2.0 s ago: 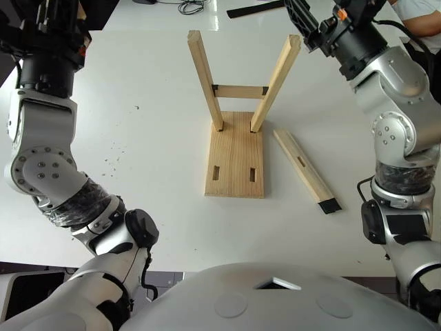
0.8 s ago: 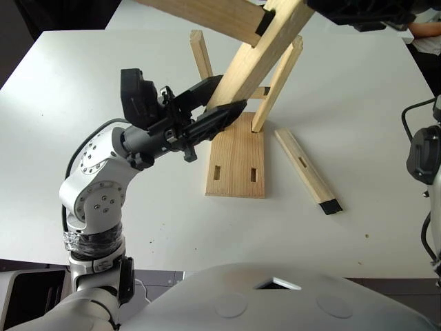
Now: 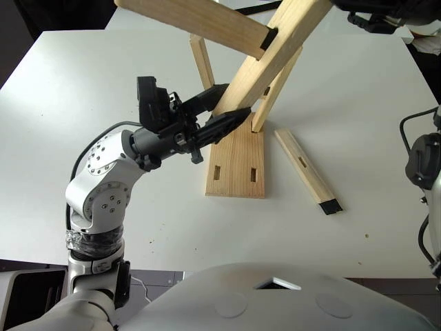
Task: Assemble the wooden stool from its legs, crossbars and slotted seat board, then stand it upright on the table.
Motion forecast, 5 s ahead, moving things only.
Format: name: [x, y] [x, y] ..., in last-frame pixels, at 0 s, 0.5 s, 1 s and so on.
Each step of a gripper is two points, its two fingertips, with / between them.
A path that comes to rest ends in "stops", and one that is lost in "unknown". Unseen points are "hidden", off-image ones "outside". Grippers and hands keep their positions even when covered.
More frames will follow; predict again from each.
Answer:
slotted wooden seat board: [235, 154] [235, 154] [235, 154] [235, 154] [235, 154] [235, 154] [235, 154] [230, 148] [225, 143] [227, 141] [229, 141]
wooden stool leg: [206, 80] [206, 80] [206, 80] [206, 80] [206, 80] [206, 80] [206, 80] [199, 76] [191, 71] stops
wooden stool leg: [276, 83] [276, 83] [276, 83] [276, 83] [276, 83] [276, 83] [276, 83] [267, 77] [258, 72] [256, 69] [257, 68]
wooden crossbar: [240, 92] [240, 92] [240, 92] [240, 92] [240, 92] [240, 92] [240, 92] [232, 86] [224, 81] stops
wooden stool leg: [271, 50] [255, 36] [263, 34] [302, 59] [295, 136] [287, 142] [279, 148] [271, 146] [266, 136] [269, 132] [272, 130]
wooden crossbar: [196, 21] [207, 8] [227, 4] [232, 58] [247, 140] [240, 147] [233, 153] [226, 149] [222, 142] [224, 139] [227, 138]
left gripper: [229, 84]/[251, 108] [213, 70]/[230, 92] [203, 82]/[216, 105] [174, 122]/[194, 134] [123, 110]/[106, 128] [139, 113]/[121, 130] [155, 117]/[135, 132] [168, 116]/[147, 129] [172, 115]/[151, 128] [158, 124]/[138, 138] [143, 133]/[124, 148]
right gripper: [317, 0]/[317, 0] [293, 0]/[296, 0] [302, 0]/[305, 0] [296, 46]/[296, 28] [288, 134]/[290, 114] [279, 145]/[280, 123] [269, 156]/[270, 133] [260, 154]/[263, 132] [256, 145]/[257, 123] [275, 156]/[283, 136] [292, 170]/[306, 154]

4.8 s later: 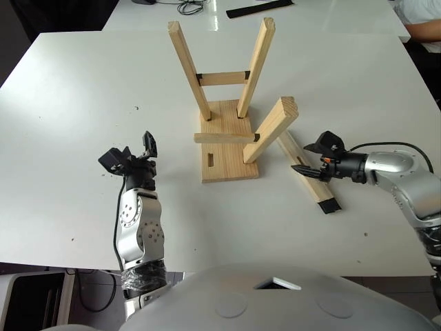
wooden stool leg: [307, 170] [307, 170] [310, 169] [332, 79] [346, 6] [334, 6] [307, 13] [276, 23] [271, 28] [258, 14] [176, 27]
left gripper: [147, 131]/[127, 146] [139, 135]/[120, 152] [137, 143]/[118, 160] [124, 109]/[103, 127] [113, 80]/[90, 97] outside outside [249, 0]/[265, 2] [246, 0]/[263, 0] [217, 0]/[234, 0] [155, 0]/[172, 3]
right gripper: [291, 166]/[303, 148] [294, 175]/[310, 163] [310, 184]/[323, 171] [333, 85]/[344, 79] [346, 0]/[355, 0] [333, 0]/[343, 0] [312, 33]/[320, 16] [292, 78]/[296, 39] [295, 83]/[296, 44] [299, 62]/[290, 27] [366, 11]/[383, 5]

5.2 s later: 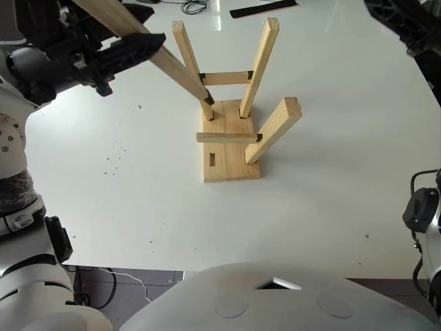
slotted wooden seat board: [229, 141] [229, 141] [230, 141] [231, 141] [231, 141] [231, 141] [230, 141] [224, 140] [220, 140] [223, 140] [228, 139]
wooden stool leg: [273, 130] [273, 130] [275, 129] [276, 129] [276, 129] [276, 129] [274, 129] [265, 130] [260, 131] [263, 132] [270, 130]
wooden crossbar: [228, 138] [228, 138] [229, 137] [230, 137] [230, 137] [230, 137] [228, 137] [220, 137] [216, 137] [218, 137] [226, 135]
wooden stool leg: [141, 40] [161, 108] [170, 121] [173, 132] [169, 132] [170, 131] [171, 134] [165, 129] [165, 125] [170, 124] [183, 125]
left gripper: [154, 10]/[166, 36] [172, 90]/[182, 109] [180, 103]/[190, 123] [183, 115]/[192, 135] [181, 118]/[187, 139] [184, 117]/[188, 139] [187, 121]/[190, 143] [181, 118]/[182, 138] [182, 114]/[182, 134] [187, 114]/[186, 134] [199, 115]/[199, 135]
right gripper: [362, 0]/[389, 0] [343, 14]/[362, 0] [341, 7]/[362, 0] [343, 4]/[365, 0] [347, 13]/[370, 0] [348, 21]/[371, 0] [343, 22]/[366, 2] [329, 41]/[351, 17] [292, 71]/[313, 48] [263, 83]/[284, 58] [255, 82]/[277, 56]

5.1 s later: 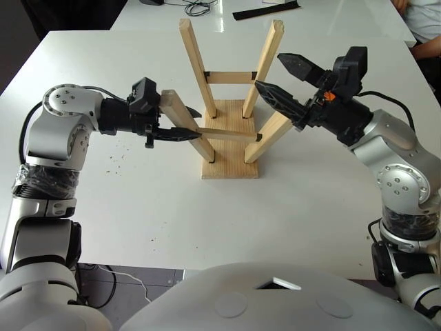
slotted wooden seat board: [229, 139] [239, 137] [245, 136] [246, 136] [247, 135] [248, 135] [247, 135] [246, 135] [234, 137] [236, 137] [234, 140]
wooden stool leg: [198, 68] [203, 68] [207, 68] [208, 67] [210, 67] [211, 67] [210, 67] [210, 66] [196, 69] [196, 70] [192, 72]
wooden stool leg: [263, 68] [268, 64] [271, 62] [272, 61] [274, 61] [275, 61] [274, 61] [275, 61] [261, 63] [260, 63] [257, 65]
wooden crossbar: [231, 77] [236, 75] [239, 74] [240, 73] [242, 73] [243, 73] [242, 73] [243, 73] [228, 75] [228, 75] [225, 78]
wooden stool leg: [271, 130] [289, 124] [300, 120] [302, 119] [304, 119] [304, 119] [302, 119] [302, 119] [281, 125] stops
wooden crossbar: [228, 135] [244, 133] [253, 132] [255, 132] [256, 132] [257, 132] [255, 132] [256, 132] [238, 137] stops
wooden stool leg: [186, 125] [203, 127] [214, 129] [216, 130] [217, 129] [218, 129] [217, 128] [216, 128] [198, 132] [201, 134] [197, 136]
left gripper: [202, 116]/[202, 135] [217, 117]/[220, 137] [227, 118]/[231, 138] [229, 119]/[234, 138] [231, 119]/[235, 138] [232, 119]/[236, 138] [231, 119]/[235, 138] [230, 118]/[234, 138] [212, 123]/[214, 143] stops
right gripper: [254, 81]/[277, 55] [237, 99]/[252, 81] [228, 115]/[236, 106] [235, 128]/[237, 125] [238, 111]/[240, 107] [235, 97]/[237, 94] [235, 91]/[238, 88] [311, 0]/[317, 0] [285, 95]/[288, 92] [303, 93]/[305, 90] [305, 79]/[308, 75]

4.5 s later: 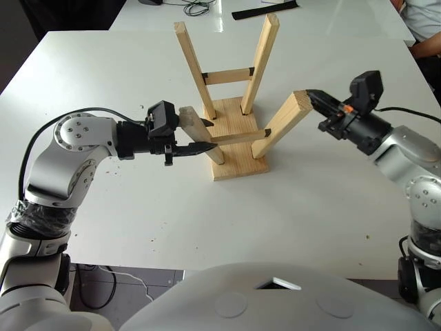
slotted wooden seat board: [236, 137] [234, 140] [232, 143] [229, 146] [225, 144] [221, 142] [223, 142] stops
wooden stool leg: [196, 70] [192, 72] [187, 75] [183, 77] [191, 72] [196, 68] [196, 68] [196, 68] [202, 68] stops
wooden stool leg: [260, 63] [257, 65] [254, 67] [250, 69] [257, 72] [262, 74] [263, 74] [263, 74] [267, 75] stops
wooden crossbar: [228, 75] [225, 78] [221, 80] [218, 83] [223, 82] [228, 81] [228, 81] [228, 81] [234, 81] stops
wooden stool leg: [283, 123] [281, 124] [278, 125] [276, 126] [262, 133] [251, 138] [254, 138] stops
wooden crossbar: [240, 137] [237, 139] [234, 141] [232, 143] [220, 142] [211, 141] [214, 141] stops
wooden stool leg: [201, 134] [197, 136] [194, 138] [190, 140] [179, 133] [170, 127] [172, 129] [172, 129] [175, 128] stops
left gripper: [214, 125]/[218, 145] [211, 126]/[215, 146] [208, 127]/[212, 147] [205, 128]/[209, 148] [167, 114]/[184, 138] [136, 103]/[165, 130] outside outside [175, 30]/[179, 32] [147, 62]/[150, 64] [118, 94]/[121, 97]
right gripper: [303, 93]/[305, 90] [305, 79]/[308, 75] [308, 65]/[311, 61] [310, 52]/[314, 47] [294, 82]/[297, 78] [283, 89]/[286, 85] [289, 6]/[295, 0] outside [214, 82]/[216, 77] [260, 61]/[263, 56] [306, 39]/[310, 35]

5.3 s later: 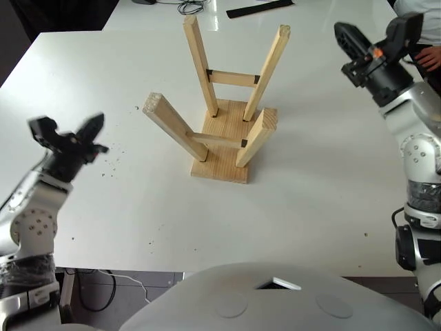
slotted wooden seat board: [225, 141] [238, 143] [246, 148] [247, 157] [291, 178] [273, 177] [255, 176] [238, 175] [234, 162] [246, 156] [245, 156]
wooden stool leg: [201, 66] [215, 69] [237, 73] [273, 80] [332, 102] [316, 104] [299, 107] [283, 109] [278, 98] [291, 90] [289, 90]
wooden stool leg: [267, 72] [281, 75] [299, 91] [321, 128] [386, 161] [358, 167] [331, 173] [303, 179] [292, 162] [310, 150] [309, 150]
wooden crossbar: [233, 79] [247, 82] [265, 92] [289, 112] [347, 140] [325, 143] [304, 145] [282, 148] [276, 137] [290, 126] [288, 126]
wooden stool leg: [257, 137] [278, 141] [272, 150] [226, 167] [291, 199] [254, 193] [217, 187] [179, 181] [175, 159] [196, 151] [194, 152]
wooden crossbar: [217, 140] [235, 144] [236, 145] [213, 140] [265, 168] [241, 162] [216, 157] [192, 151] [189, 134] [206, 126] [204, 126]
wooden stool leg: [175, 127] [193, 131] [201, 127] [193, 110] [246, 128] [226, 123] [206, 118] [187, 113] [187, 99] [202, 93] [200, 94]
left gripper: [101, 113]/[104, 116] [172, 142]/[175, 145] [209, 154]/[212, 157] [196, 140]/[198, 143] [174, 157]/[176, 160] [178, 161]/[180, 164] [183, 164]/[185, 167] [187, 168]/[189, 171] [183, 157]/[185, 161] [196, 151]/[198, 154] [164, 162]/[165, 165]
right gripper: [334, 26]/[338, 22] [288, 89]/[291, 85] [255, 138]/[256, 134] [240, 166]/[241, 163] [294, 213]/[296, 210] [291, 204]/[293, 201] [288, 195]/[290, 191] [285, 185]/[287, 182] [280, 174]/[281, 170] [291, 165]/[293, 162] [313, 177]/[314, 173]

